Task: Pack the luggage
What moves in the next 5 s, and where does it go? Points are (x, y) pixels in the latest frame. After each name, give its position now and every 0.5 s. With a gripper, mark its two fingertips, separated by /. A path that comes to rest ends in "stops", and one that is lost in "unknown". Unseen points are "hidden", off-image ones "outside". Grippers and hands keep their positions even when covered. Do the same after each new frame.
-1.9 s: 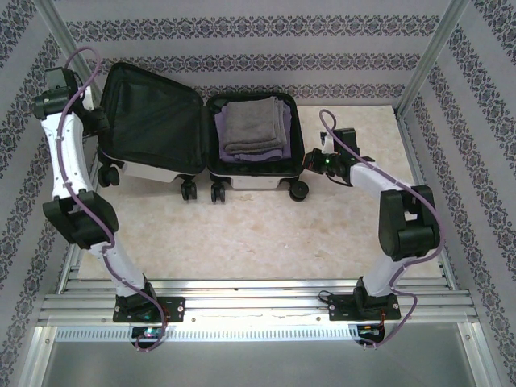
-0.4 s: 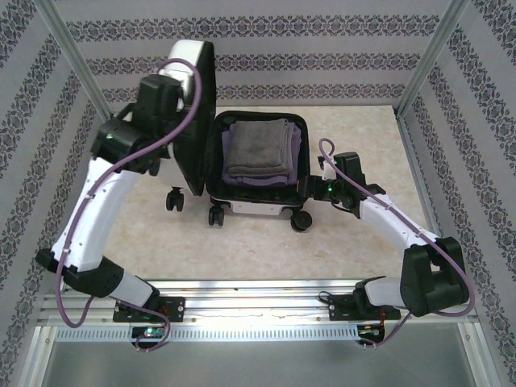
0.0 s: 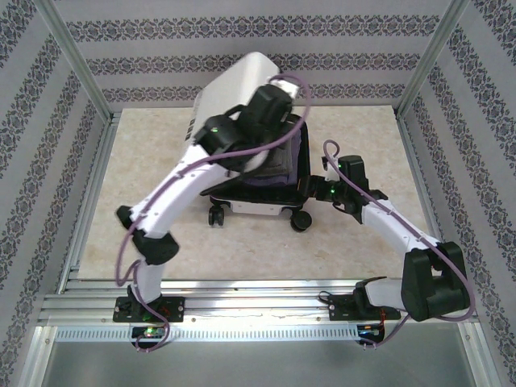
white wheeled suitcase: (250, 146) (257, 156) (257, 156) (257, 156) (258, 156) (255, 156) (247, 156) (245, 156) (254, 163) stops
robot's left gripper: (271, 115)/(286, 121) (277, 111)/(297, 121) (167, 140)/(190, 138) (162, 170)/(181, 165) (180, 171)/(195, 165) (183, 174)/(197, 168) (186, 201)/(202, 195) (193, 216)/(210, 210) (209, 212)/(226, 208) (217, 211)/(233, 208) (221, 198)/(239, 194)
robot's right gripper: (300, 184)/(312, 186) (317, 182)/(330, 188) (322, 179)/(335, 186) (320, 168)/(330, 177) (313, 158)/(319, 169) (307, 151)/(309, 164) (290, 131)/(292, 143) (284, 122)/(286, 133) (290, 115)/(292, 125) (279, 102)/(281, 110) (279, 106)/(281, 114)

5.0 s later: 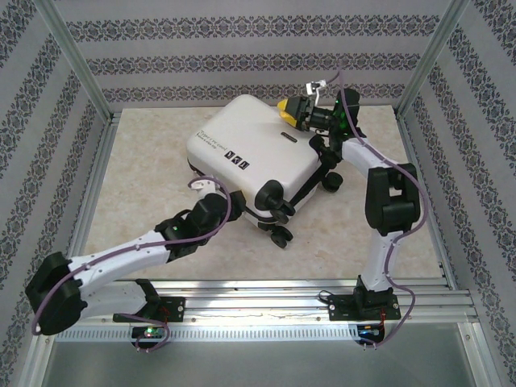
white wheeled suitcase: (258, 163) (258, 163) (258, 163) (258, 163) (259, 163) (248, 166) (230, 170) (221, 171) (221, 168) (224, 167) (227, 168)
robot's left gripper: (221, 198)/(239, 194) (176, 155)/(198, 147) (164, 137)/(182, 127) (173, 142)/(187, 132) (178, 145)/(191, 136) (176, 155)/(189, 144) (148, 194)/(160, 180) (138, 217)/(151, 201) (139, 215)/(153, 199) (142, 210)/(158, 195) (142, 204)/(160, 189)
robot's right gripper: (278, 106)/(280, 113) (302, 122)/(312, 127) (313, 162)/(328, 168) (309, 174)/(322, 185) (312, 175)/(322, 187) (309, 168)/(317, 179) (282, 146)/(292, 157) (266, 137)/(277, 147) (268, 133)/(280, 143) (274, 132)/(286, 142) (278, 134)/(290, 144)

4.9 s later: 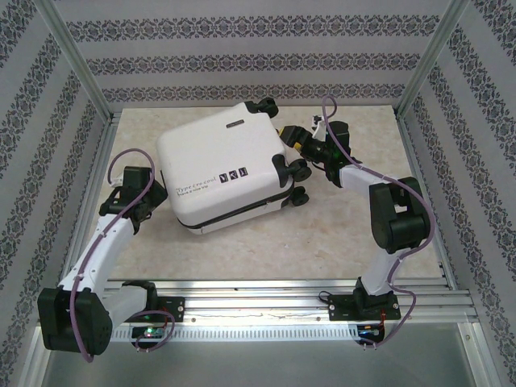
white wheeled suitcase: (227, 168) (227, 169) (216, 174) (215, 174) (214, 174) (214, 174) (213, 173) (206, 167) (207, 162) stops
robot's left gripper: (142, 205)/(159, 191) (140, 195)/(160, 183) (160, 162)/(179, 153) (159, 166)/(180, 157) (141, 176)/(164, 165) (127, 189)/(147, 175) (129, 194)/(145, 179) (140, 207)/(150, 191) (151, 210)/(163, 195) (141, 187)/(156, 173) (163, 160)/(183, 151)
robot's right gripper: (277, 133)/(289, 143) (280, 136)/(291, 146) (269, 141)/(279, 149) (286, 137)/(296, 146) (296, 151)/(309, 156) (287, 190)/(302, 190) (273, 205)/(285, 203) (267, 179)/(277, 178) (266, 167)/(275, 165) (263, 187)/(269, 184) (263, 189)/(269, 186)

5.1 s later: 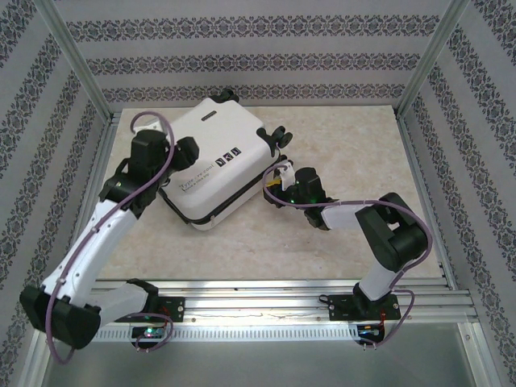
white wheeled suitcase: (207, 161) (207, 161) (207, 161) (207, 161) (207, 161) (207, 161) (208, 163) (209, 165) (208, 167) (202, 174) (202, 175)
robot's left gripper: (170, 152)/(191, 144) (216, 120)/(239, 118) (262, 113)/(283, 118) (273, 125)/(292, 136) (276, 128)/(292, 139) (279, 130)/(286, 135) (280, 133)/(287, 138) (281, 137)/(288, 142) (280, 142)/(287, 147) (273, 158)/(279, 164) (272, 162)/(277, 168)
robot's right gripper: (263, 187)/(268, 185) (263, 182)/(264, 181) (263, 181)/(263, 181) (264, 182)/(264, 182) (264, 183)/(264, 183) (266, 184)/(266, 184) (269, 182)/(269, 182) (276, 179)/(277, 179) (279, 181)/(279, 181) (280, 186)/(280, 186) (272, 195)/(273, 194)

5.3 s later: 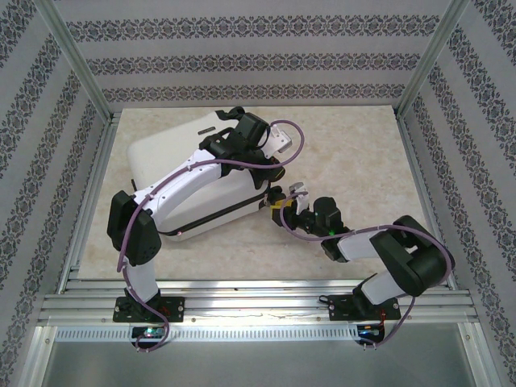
robot's left gripper: (272, 162)/(277, 168) (272, 163)/(277, 170) (271, 163)/(276, 169) (272, 164)/(277, 170) (275, 168)/(280, 174) (275, 171)/(279, 178) (274, 170)/(277, 177) (272, 169)/(280, 182) (219, 153)/(240, 161) (146, 175)/(167, 164) (148, 144)/(168, 136)
robot's right gripper: (270, 207)/(276, 204) (262, 202)/(271, 196) (264, 200)/(264, 200) (269, 199)/(269, 199) (271, 195)/(271, 195) (269, 196)/(269, 196) (267, 189)/(267, 189) (266, 190)/(266, 190) (265, 191)/(265, 191) (262, 197)/(262, 197) (251, 210)/(251, 210)

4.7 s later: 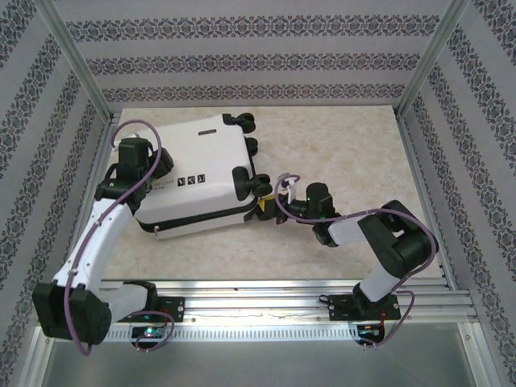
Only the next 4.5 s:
white wheeled suitcase: (195, 177) (199, 169) (196, 167) (196, 167) (196, 167) (196, 167) (196, 167) (196, 167) (198, 167) (213, 169)
robot's left gripper: (143, 168)/(163, 158) (159, 129)/(178, 124) (191, 140)/(213, 139) (226, 171)/(248, 179) (232, 175)/(249, 187) (229, 180)/(245, 190) (229, 182)/(244, 191) (228, 184)/(243, 193) (176, 191)/(200, 195) (157, 205)/(170, 201)
robot's right gripper: (260, 201)/(260, 201) (249, 212)/(249, 212) (246, 209)/(246, 209) (248, 207)/(248, 207) (249, 206)/(249, 206) (249, 205)/(249, 205) (255, 188)/(255, 188) (260, 163)/(260, 163) (262, 161)/(262, 161) (274, 167)/(274, 167)

